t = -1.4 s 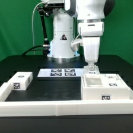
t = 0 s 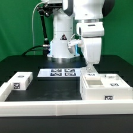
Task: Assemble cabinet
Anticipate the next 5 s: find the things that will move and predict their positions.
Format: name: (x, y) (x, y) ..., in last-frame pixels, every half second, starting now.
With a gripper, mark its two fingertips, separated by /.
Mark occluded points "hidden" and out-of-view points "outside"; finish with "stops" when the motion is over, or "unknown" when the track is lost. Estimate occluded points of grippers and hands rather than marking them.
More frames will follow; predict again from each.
white cabinet door with handle: (90, 73) (92, 75) (93, 77) (95, 80) (96, 81) stops
gripper: (89, 71)/(89, 70) (90, 73)/(90, 72) (93, 76)/(93, 75) (95, 78)/(94, 78) (95, 80)/(95, 79) (96, 82)/(94, 78) (97, 83)/(93, 76) (97, 81)/(93, 75) (94, 70)/(92, 65) (91, 71)/(95, 66) (87, 72)/(105, 67)

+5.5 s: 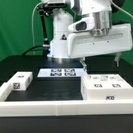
white cabinet door with handle: (96, 82) (96, 82) (96, 82) (96, 82) (96, 82) (96, 82) (96, 82) (96, 82) (95, 82) (95, 81) (96, 78)
white cabinet door with handle: (113, 82) (113, 82) (113, 82) (113, 82) (113, 82) (113, 82) (113, 82) (113, 82) (112, 82) (112, 81) (113, 78)
white cabinet body: (106, 88) (106, 88) (106, 88) (106, 88) (106, 88) (106, 88) (106, 88) (106, 88) (105, 88) (105, 87) (106, 84)
gripper: (90, 71)/(114, 67) (92, 72)/(117, 71) (88, 75)/(113, 74) (88, 79)/(112, 77) (85, 84)/(110, 83) (85, 86)/(109, 85) (86, 87)/(110, 86) (91, 86)/(105, 85) (95, 86)/(101, 86) (95, 85)/(102, 84) (96, 72)/(102, 71)

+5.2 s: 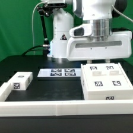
white cabinet door with handle: (96, 76) (96, 69) (96, 69) (92, 68) (90, 66) (92, 66) (92, 67) (91, 69) (89, 70) (86, 74) (83, 77)
white cabinet door with handle: (114, 76) (113, 69) (114, 68) (109, 67) (107, 65) (110, 66) (110, 67) (108, 68) (106, 70) (110, 74) (114, 77)
white cabinet body: (106, 83) (105, 76) (105, 75) (101, 73) (99, 70) (101, 69) (101, 69) (100, 70) (98, 71) (98, 73) (99, 75)
gripper: (95, 73)/(102, 73) (95, 63)/(102, 63) (96, 60)/(102, 60) (92, 55)/(99, 55) (92, 49)/(99, 49) (94, 46)/(101, 46) (94, 48)/(101, 47) (94, 48)/(101, 48) (93, 47)/(100, 48) (92, 48)/(100, 48) (84, 48)/(109, 48)

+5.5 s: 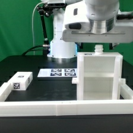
gripper: (83, 48)/(109, 48) (76, 55)/(101, 54) (67, 63)/(90, 63) (68, 63)/(90, 63) (56, 69)/(78, 69) (52, 69)/(73, 70) (32, 67)/(55, 67) (29, 68)/(52, 67) (11, 73)/(34, 73) (6, 76)/(29, 75) (8, 79)/(31, 78)

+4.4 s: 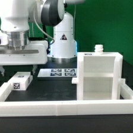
white rectangular cabinet top: (21, 80) (21, 80) (23, 81) (24, 80) (29, 74) (46, 63) (54, 49) (73, 38) (86, 34) (91, 36) (94, 39)
gripper: (6, 76)/(29, 75) (8, 78)/(31, 77) (12, 80)/(31, 79) (14, 80)/(30, 79) (21, 71)/(37, 70) (36, 62)/(53, 61) (41, 52)/(58, 51) (73, 30)/(92, 31) (72, 32)/(91, 32) (79, 36)/(98, 36) (79, 38)/(99, 38)

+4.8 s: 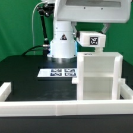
white cabinet door with handle: (80, 81) (80, 81) (80, 81) (81, 81) (82, 81) (82, 81) (82, 81) (82, 81) (82, 81) (80, 81) (77, 80)
white cabinet door with handle: (117, 81) (117, 81) (117, 81) (118, 81) (118, 81) (118, 81) (118, 81) (118, 81) (118, 81) (116, 81) (113, 81)
white cabinet body: (99, 77) (99, 77) (99, 77) (99, 77) (100, 77) (100, 77) (100, 77) (100, 77) (99, 78) (97, 78) (95, 77)
white rectangular cabinet top: (91, 39) (98, 40) (100, 42) (101, 44) (102, 44) (102, 44) (102, 44) (102, 44) (100, 45) (96, 45) (96, 45)
gripper: (79, 37)/(99, 38) (85, 38)/(104, 39) (87, 39)/(107, 39) (89, 43)/(108, 43) (87, 43)/(110, 44) (85, 40)/(112, 40) (84, 41)/(111, 41) (83, 45)/(110, 45) (87, 46)/(106, 45) (88, 45)/(108, 46) (93, 45)/(109, 47)

